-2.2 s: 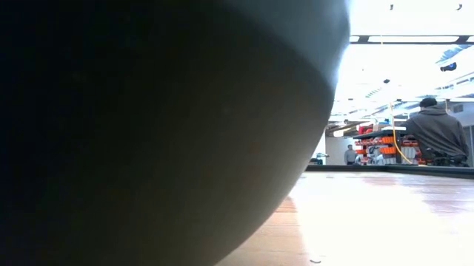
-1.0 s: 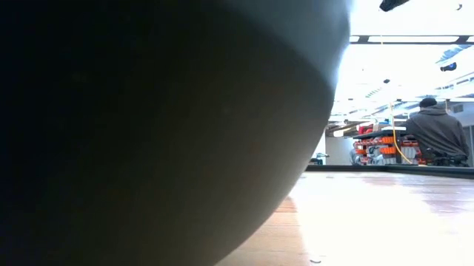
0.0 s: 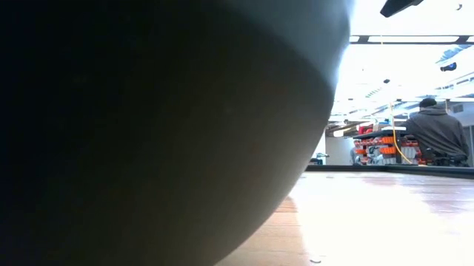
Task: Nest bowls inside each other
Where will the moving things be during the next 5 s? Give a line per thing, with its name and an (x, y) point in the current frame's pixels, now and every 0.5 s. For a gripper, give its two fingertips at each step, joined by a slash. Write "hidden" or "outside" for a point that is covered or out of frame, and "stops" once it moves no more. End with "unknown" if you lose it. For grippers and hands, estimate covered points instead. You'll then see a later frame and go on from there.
dark gray bowl: (133, 111) (133, 111) (133, 111) (133, 111) (133, 111) (133, 111) (133, 111) (135, 110) (138, 109) (154, 103) (200, 100)
right gripper: (381, 12)/(387, 17) outside (381, 1)/(396, 6) outside outside outside outside outside outside outside outside

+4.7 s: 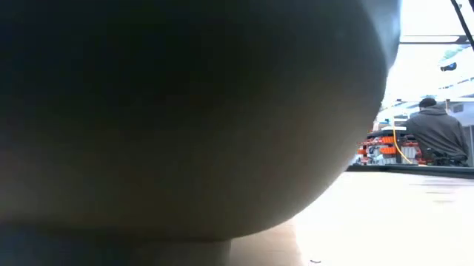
dark gray bowl: (164, 100) (224, 100) (268, 96) (290, 87) (269, 61) (249, 37) (233, 13) (238, 34) (245, 45) (253, 60) (258, 74)
beige bowl: hidden hidden hidden hidden hidden hidden (245, 119) (245, 119) (245, 119) (247, 118) (254, 115)
green bowl: hidden hidden hidden hidden hidden hidden (245, 107) (245, 107) (245, 107) (247, 107) (255, 103)
blue bowl: hidden hidden hidden hidden hidden hidden (245, 96) (245, 96) (245, 96) (247, 96) (256, 91)
right gripper: outside outside outside outside outside outside (276, 13)/(290, 16) (264, 35)/(273, 42) (274, 51)/(283, 56) (283, 66)/(294, 69) (284, 71)/(295, 73)

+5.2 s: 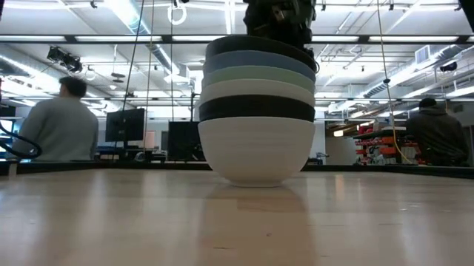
dark gray bowl: (260, 75) (250, 84) (250, 84) (250, 84) (250, 84) (250, 84) (250, 84) (253, 82) (253, 82) (253, 82) (258, 76)
white bowl: (256, 149) (246, 150) (246, 150) (246, 150) (246, 150) (246, 150) (247, 150) (250, 150) (250, 150) (250, 150) (256, 150)
black bowl: (257, 128) (246, 129) (246, 129) (246, 129) (246, 129) (246, 129) (247, 129) (250, 129) (250, 129) (250, 129) (256, 129)
beige bowl: (257, 114) (247, 116) (247, 116) (247, 116) (247, 116) (247, 116) (247, 116) (251, 116) (251, 116) (251, 116) (256, 115)
green bowl: (258, 101) (247, 103) (247, 103) (247, 103) (247, 103) (247, 103) (248, 103) (252, 103) (252, 103) (252, 103) (257, 103)
blue bowl: (259, 88) (248, 91) (248, 91) (248, 91) (248, 91) (248, 91) (249, 91) (253, 91) (253, 91) (253, 91) (257, 89)
right gripper: (281, 72)/(293, 73) (276, 75)/(288, 75) (273, 75)/(294, 72) (271, 64)/(301, 57) (271, 51)/(305, 43) (273, 69)/(302, 61) (274, 75)/(296, 69) (276, 78)/(290, 76) (246, 71)/(258, 71) (236, 69)/(247, 70) (236, 81)/(249, 81)
left gripper: outside outside outside outside outside outside outside outside (184, 5)/(189, 4) (185, 13)/(190, 11) (184, 18)/(189, 16)

